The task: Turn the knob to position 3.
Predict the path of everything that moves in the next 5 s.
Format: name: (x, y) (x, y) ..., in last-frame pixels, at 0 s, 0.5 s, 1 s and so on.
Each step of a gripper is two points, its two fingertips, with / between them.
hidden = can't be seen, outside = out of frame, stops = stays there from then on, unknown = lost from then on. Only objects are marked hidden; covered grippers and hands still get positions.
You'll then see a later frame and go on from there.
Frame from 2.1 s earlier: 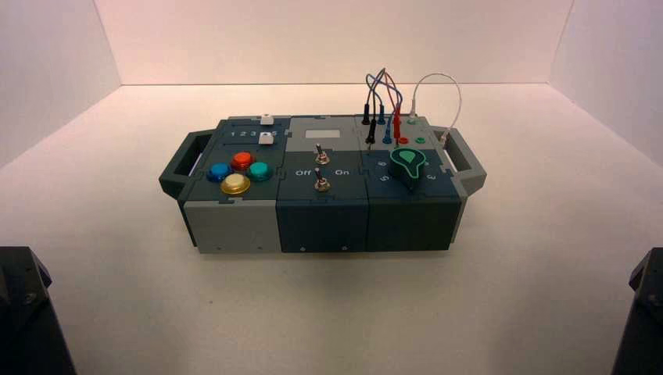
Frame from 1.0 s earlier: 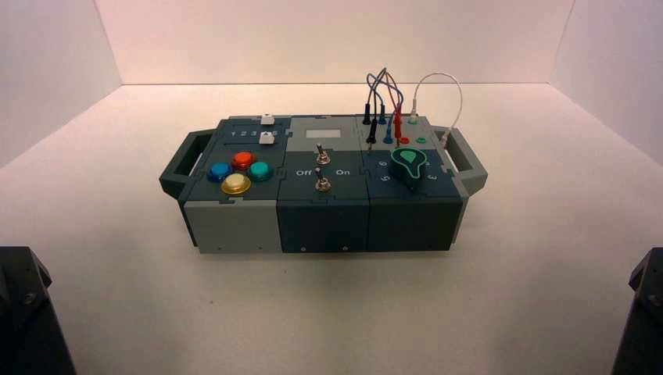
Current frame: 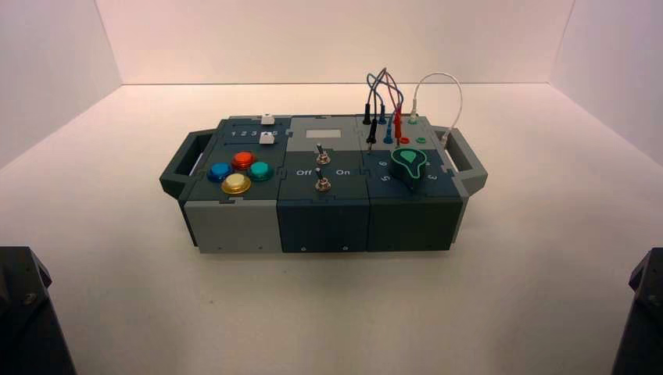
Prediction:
left gripper: outside (107, 13)/(111, 11) (123, 21)/(127, 19) (143, 31)/(147, 29) (168, 22)/(172, 20) (184, 11)/(188, 9) (191, 3)/(194, 2) (193, 6)/(196, 4) stops
right gripper: outside (570, 7)/(574, 9) (555, 15)/(559, 17) (536, 25)/(541, 27) (530, 17)/(535, 18) (516, 26)/(521, 27) (491, 57)/(497, 60) (468, 82)/(474, 84) (448, 99)/(454, 101) (431, 117)/(437, 119) (424, 140)/(429, 141)

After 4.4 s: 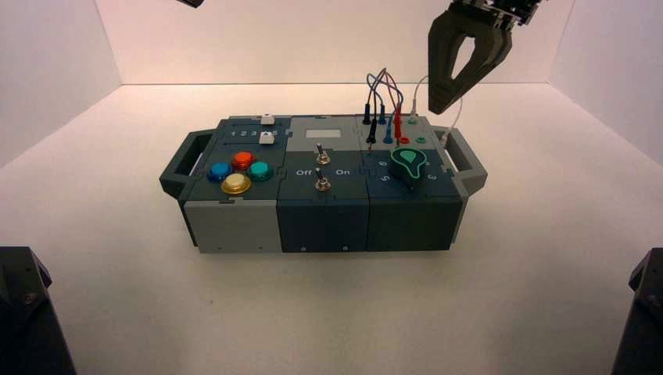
right gripper: (433, 112)/(438, 114) (425, 135)/(430, 137) (417, 158)/(423, 160) (400, 173)/(405, 174) (403, 181)/(408, 181) (416, 183)/(423, 183) (420, 183)/(426, 183) (424, 182)/(430, 182) (428, 181)/(433, 181) (431, 181)/(436, 181) (435, 177)/(440, 177)

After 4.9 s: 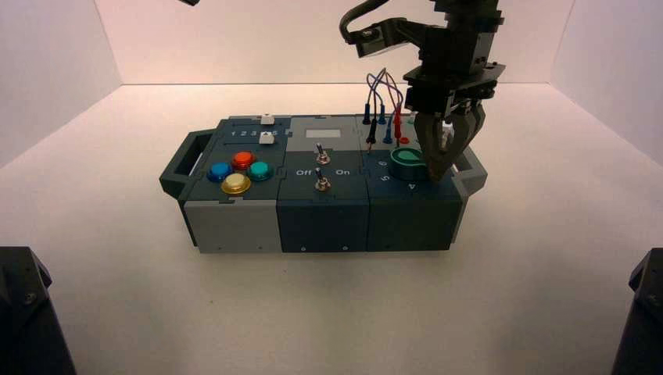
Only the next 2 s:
right gripper: (433, 180)/(438, 180) (441, 164)/(446, 164) (448, 148)/(453, 148) (457, 126)/(463, 127) (469, 95)/(474, 97)

